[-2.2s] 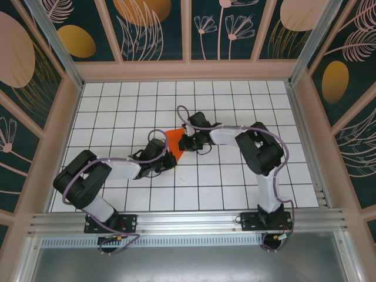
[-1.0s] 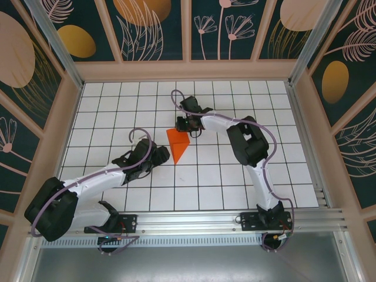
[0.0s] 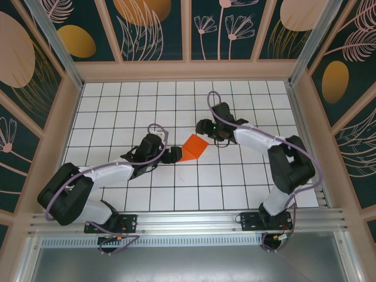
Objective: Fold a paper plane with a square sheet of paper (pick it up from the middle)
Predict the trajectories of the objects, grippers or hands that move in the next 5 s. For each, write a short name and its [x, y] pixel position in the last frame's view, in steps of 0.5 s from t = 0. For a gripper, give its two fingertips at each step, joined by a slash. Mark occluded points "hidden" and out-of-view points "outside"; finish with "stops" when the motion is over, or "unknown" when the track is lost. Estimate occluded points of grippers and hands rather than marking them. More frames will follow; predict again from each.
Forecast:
robot's left gripper: [166, 151]/[180, 151] [176, 148]/[185, 154] [179, 150]/[183, 153] [185, 147]/[185, 147] [185, 140]/[185, 140] [185, 140]/[185, 140] [184, 141]/[186, 141] [172, 143]/[180, 144] [176, 148]/[188, 155] [184, 150]/[191, 157] [185, 151]/[190, 155]
robot's right gripper: [199, 129]/[211, 133] [206, 134]/[218, 140] [203, 131]/[218, 137] [203, 135]/[215, 142] [203, 140]/[209, 146] [197, 143]/[203, 149] [198, 145]/[199, 146] [198, 148]/[199, 148] [198, 148]/[198, 148] stops

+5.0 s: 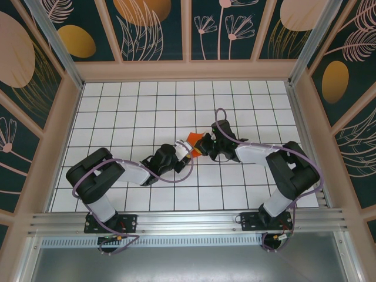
robot's left gripper: [185, 151]/[190, 155] [188, 153]/[188, 154] [188, 156]/[188, 157] [185, 153]/[186, 153] [184, 153]/[184, 153] [183, 155]/[183, 155] [182, 155]/[183, 155] [176, 153]/[180, 151] [181, 152]/[184, 151] [185, 154]/[187, 154] [183, 155]/[185, 155]
robot's right gripper: [195, 147]/[195, 148] [194, 146]/[197, 149] [202, 139]/[207, 143] [199, 144]/[204, 148] [192, 142]/[198, 146] [188, 146]/[196, 149] stops

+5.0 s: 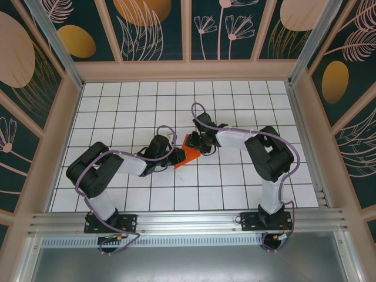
robot's right gripper: [189, 146]/[197, 149] [189, 146]/[197, 149] [189, 147]/[197, 150] [190, 147]/[197, 150] [190, 147]/[197, 150] [190, 147]/[198, 150] [190, 147]/[198, 150] [190, 147]/[197, 150] [191, 139]/[201, 142] [191, 140]/[194, 140] [188, 149]/[189, 149]

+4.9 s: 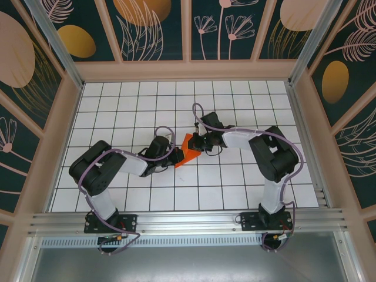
robot's right gripper: [188, 148]/[189, 148] [188, 150]/[188, 150] [189, 150]/[189, 150] [200, 137]/[201, 137] [192, 136]/[192, 136] [193, 140]/[193, 141] [205, 129]/[206, 129] [190, 140]/[190, 140] [190, 145]/[191, 145] stops

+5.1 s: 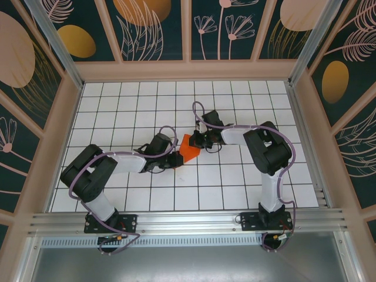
robot's left gripper: [182, 162]/[183, 162] [181, 163]/[181, 163] [181, 159]/[183, 159] [183, 159]/[183, 158] [182, 160]/[182, 160] [179, 163]/[179, 163] [176, 164]/[176, 164] [176, 165]/[177, 165] [175, 166]/[175, 166] [171, 169]/[171, 169] [178, 155]/[178, 155]

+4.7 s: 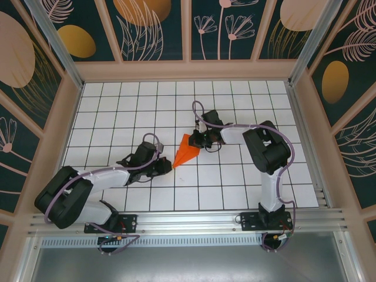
robot's left gripper: [171, 167]/[171, 167] [179, 157]/[179, 157] [177, 161]/[177, 161] [177, 161]/[177, 161] [177, 161]/[177, 161] [177, 161]/[177, 161] [180, 161]/[180, 161] [178, 163]/[178, 163] [173, 166]/[174, 166] [177, 160]/[177, 160] [176, 162]/[176, 162]
robot's right gripper: [189, 145]/[190, 145] [189, 145]/[189, 145] [189, 144]/[189, 144] [189, 142]/[190, 143] [182, 150]/[182, 150] [180, 157]/[180, 157] stops

